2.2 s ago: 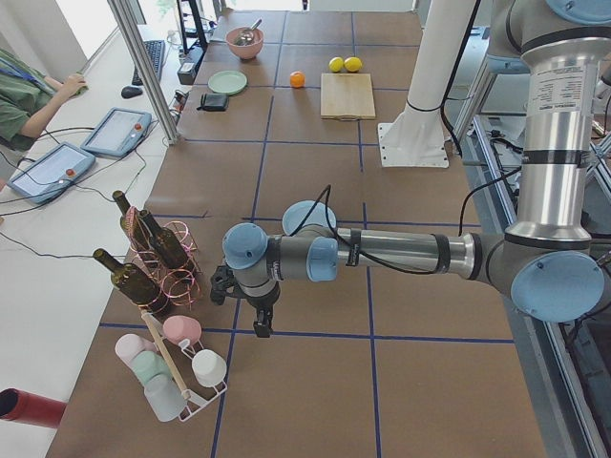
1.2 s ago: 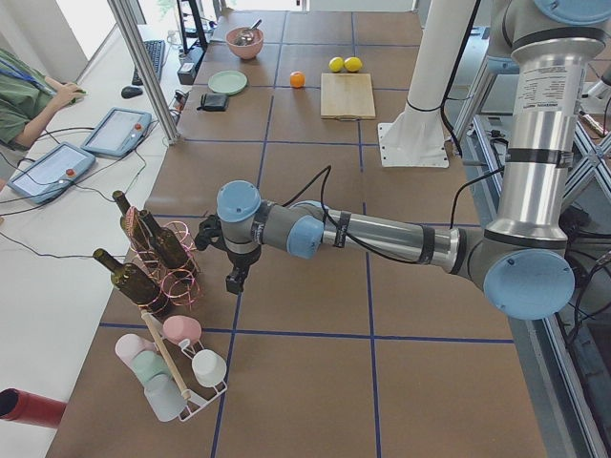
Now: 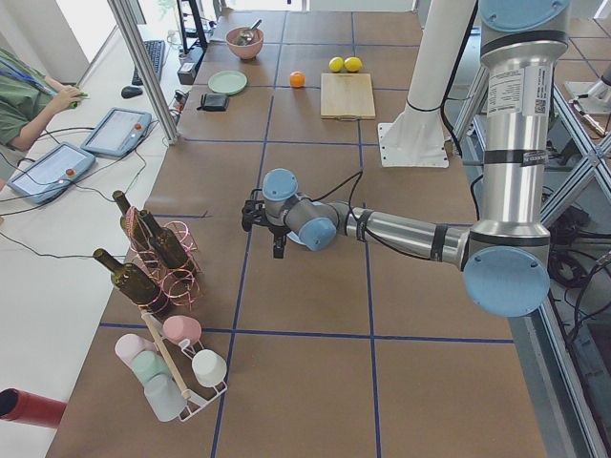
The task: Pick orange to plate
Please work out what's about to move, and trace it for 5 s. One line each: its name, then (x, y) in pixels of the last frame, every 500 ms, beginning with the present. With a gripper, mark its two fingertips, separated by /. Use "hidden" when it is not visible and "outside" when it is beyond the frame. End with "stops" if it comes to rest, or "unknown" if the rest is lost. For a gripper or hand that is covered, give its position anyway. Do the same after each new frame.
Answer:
light blue plate: (309, 222) (309, 222) (309, 222) (309, 222) (308, 219) (304, 198) (294, 168) (284, 138) (291, 138) (298, 138) (299, 140)
left gripper: (278, 258)/(280, 250) (299, 254)/(300, 247) (306, 252)/(307, 245) (310, 250)/(310, 244) (310, 244)/(310, 239) (306, 223)/(306, 218) (288, 186)/(290, 182) (270, 150)/(273, 147) (278, 148)/(281, 145) (285, 147)/(288, 144) (281, 143)/(285, 139)
right gripper: outside outside outside outside outside outside outside (286, 19)/(286, 16) (286, 31)/(287, 26) (286, 42)/(287, 37) (290, 53)/(291, 49)

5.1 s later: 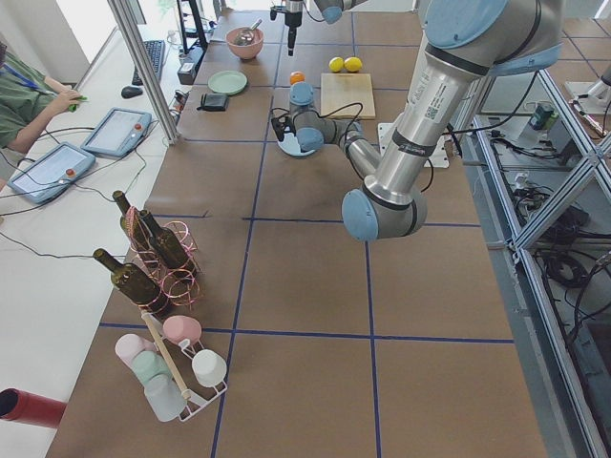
orange: (297, 79) (297, 79) (297, 79) (297, 79) (297, 79) (297, 79) (296, 83) (296, 86) (295, 92) (297, 115) (298, 130)
left gripper: (280, 142)/(284, 138) (278, 148)/(283, 144) (276, 153)/(282, 150) (275, 159)/(280, 155) (270, 160)/(277, 156) (264, 164)/(269, 159) (252, 198)/(258, 193) (239, 233)/(246, 226) (230, 265)/(237, 258) (232, 291)/(239, 282) (235, 309)/(242, 298)
right gripper: (290, 55)/(291, 51) (291, 63)/(292, 57) (292, 70)/(292, 64) (292, 77)/(292, 71) (294, 80)/(294, 74) (298, 84)/(298, 78) (298, 88)/(298, 82) (297, 91)/(297, 85) (297, 98)/(297, 91) (299, 122)/(299, 114) (299, 133)/(299, 126)

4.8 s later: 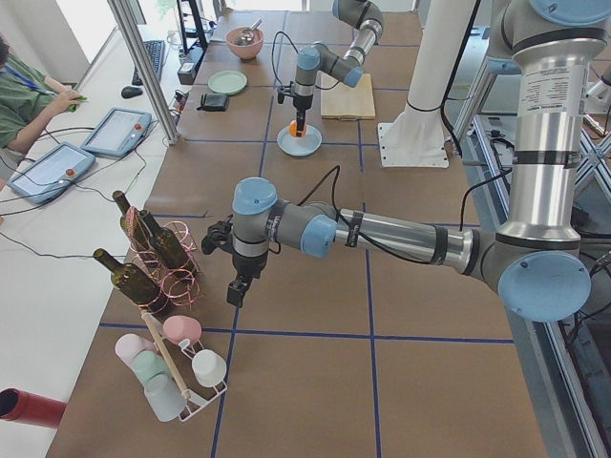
left gripper: (234, 306)/(241, 296) (237, 313)/(243, 302) (240, 319)/(245, 309) (246, 326)/(252, 316) (255, 334)/(260, 323) (263, 341)/(267, 330) stops
right gripper: (300, 135)/(300, 128) (297, 130)/(297, 123) (294, 125)/(295, 118) (291, 101)/(292, 94) (288, 67)/(289, 62) (285, 34)/(285, 29) outside outside outside outside outside

